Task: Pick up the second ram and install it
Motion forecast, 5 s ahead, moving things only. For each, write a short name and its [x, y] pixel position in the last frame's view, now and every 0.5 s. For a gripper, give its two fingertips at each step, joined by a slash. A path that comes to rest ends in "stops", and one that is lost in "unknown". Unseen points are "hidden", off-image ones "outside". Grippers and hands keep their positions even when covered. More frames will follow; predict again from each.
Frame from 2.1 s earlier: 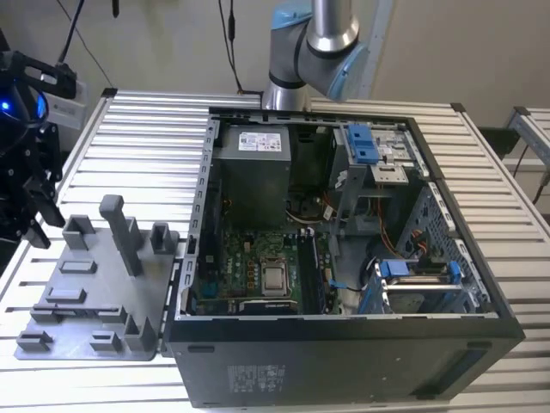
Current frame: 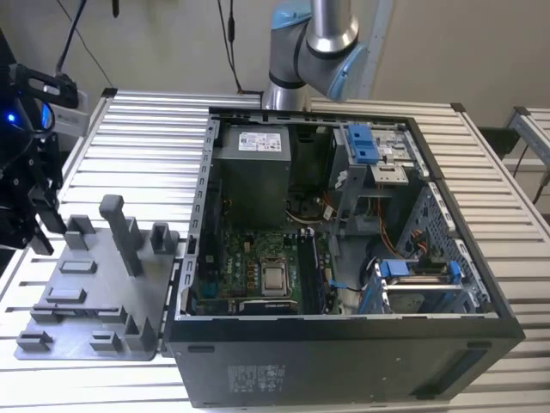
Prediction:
black robot gripper: [61, 231]/[46, 253] [62, 236]/[49, 257] [64, 241]/[52, 262] [65, 244]/[54, 265] [67, 247]/[56, 269] [68, 250]/[58, 272] [70, 253]/[60, 275] [71, 255]/[62, 277] [72, 257]/[63, 279] stops

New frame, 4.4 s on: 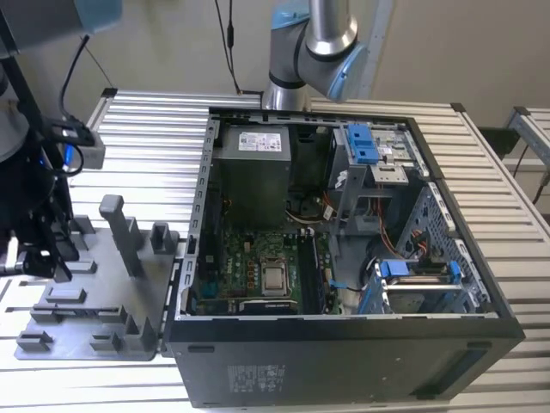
black robot gripper: [73, 259]/[64, 281] [74, 261]/[65, 282] [75, 263]/[66, 284] [75, 264]/[67, 286] [77, 268]/[69, 290] [79, 274]/[71, 295] [80, 280]/[73, 300] [82, 284]/[75, 305] [84, 288]/[77, 309] [86, 291]/[79, 312] [87, 294]/[80, 314]

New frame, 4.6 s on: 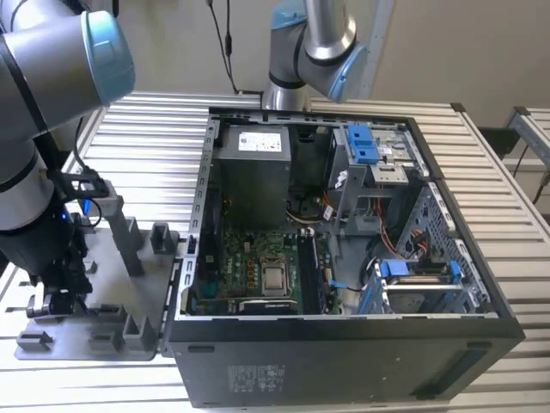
black robot gripper: [86, 292]/[79, 312] [87, 294]/[81, 315] [88, 297]/[82, 318] [89, 299]/[83, 320] [89, 301]/[83, 321] [88, 302]/[82, 323] [86, 300]/[80, 321] [84, 300]/[78, 320] [82, 300]/[77, 321] [82, 303]/[77, 317] [81, 306]/[78, 314]

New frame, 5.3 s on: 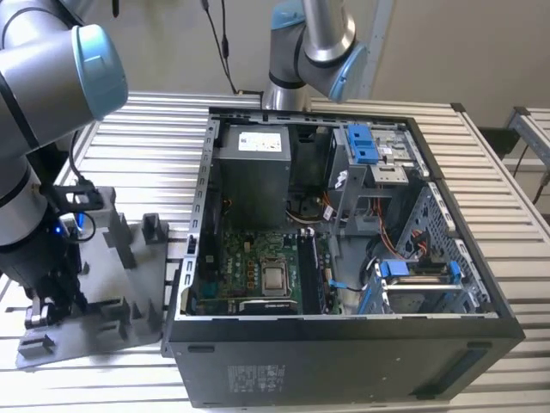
RAM stick: [77, 311] [75, 306] [72, 301] [69, 294] [64, 285] [59, 275] [54, 266] [45, 254] [38, 242] [30, 230] [23, 217]
black robot gripper: [80, 307]/[78, 311] [77, 303]/[76, 307] [74, 297]/[72, 302] [70, 290]/[69, 295] [66, 281]/[64, 286] [61, 271]/[59, 276] [56, 262]/[54, 266] [48, 250]/[46, 254] [40, 237]/[39, 242] [33, 226]/[31, 230] [25, 213]/[23, 219]

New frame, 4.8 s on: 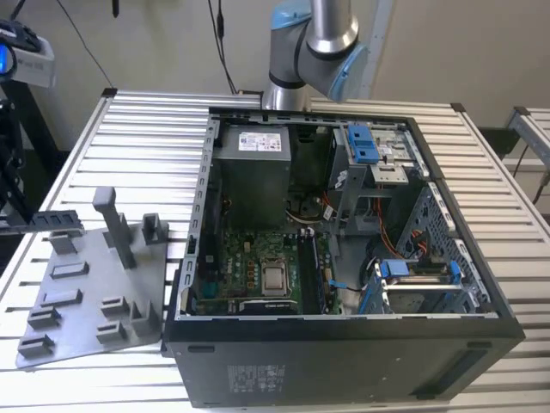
RAM stick: [26, 223] [18, 209] [9, 194] [3, 180] [1, 168] [2, 163] [8, 163] [21, 163] [37, 163] [53, 163] [70, 163]
black robot gripper: [28, 219]/[27, 224] [19, 206]/[17, 211] [10, 191]/[7, 196] [4, 182]/[2, 187] outside outside [8, 158]/[6, 164] [21, 158]/[18, 164] [37, 158]/[34, 164] [54, 159]/[52, 165] [72, 159]/[70, 165]

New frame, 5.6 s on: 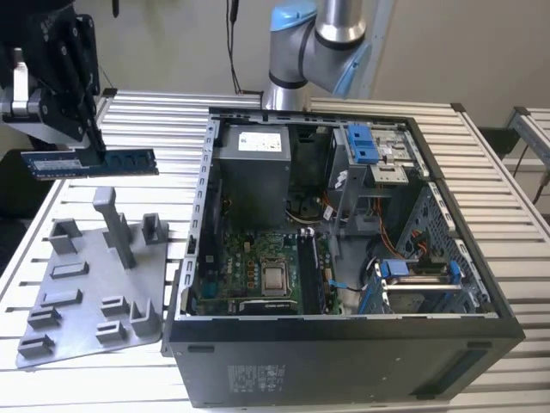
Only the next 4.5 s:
RAM stick: [90, 163] [109, 164] [128, 164] [147, 164] [168, 165] [189, 165] [210, 165] [229, 166] [250, 166] [269, 166]
black robot gripper: [94, 159]/[91, 165] [113, 159]/[111, 165] [132, 160]/[130, 166] [151, 160]/[150, 166] [172, 160]/[170, 166] [193, 160]/[192, 166] [214, 161]/[213, 167] [234, 161]/[234, 167] [254, 162]/[254, 168] [274, 162]/[274, 168]

